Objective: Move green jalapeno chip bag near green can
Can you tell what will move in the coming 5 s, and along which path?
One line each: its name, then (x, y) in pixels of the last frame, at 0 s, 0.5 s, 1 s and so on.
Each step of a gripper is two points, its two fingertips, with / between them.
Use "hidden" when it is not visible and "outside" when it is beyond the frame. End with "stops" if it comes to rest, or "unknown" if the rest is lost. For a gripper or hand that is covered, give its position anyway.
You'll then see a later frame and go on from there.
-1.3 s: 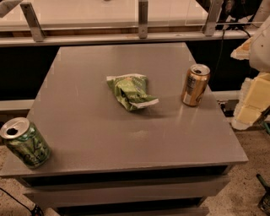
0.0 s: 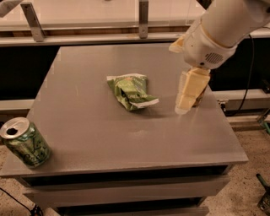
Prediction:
green jalapeno chip bag: (132, 91) (132, 91) (129, 91) (125, 90) (119, 89) (113, 91) (103, 96) (91, 105) (81, 112) (77, 115) (77, 120)
robot gripper: (181, 112)/(170, 49) (162, 117)/(153, 58) (148, 116)/(142, 73) (139, 111)/(138, 86) (138, 104)/(138, 90) (134, 104)/(136, 90) (129, 107)/(128, 93) (120, 114)/(118, 101) (111, 121)/(109, 106) (107, 123)/(105, 108) (104, 129)/(100, 108)

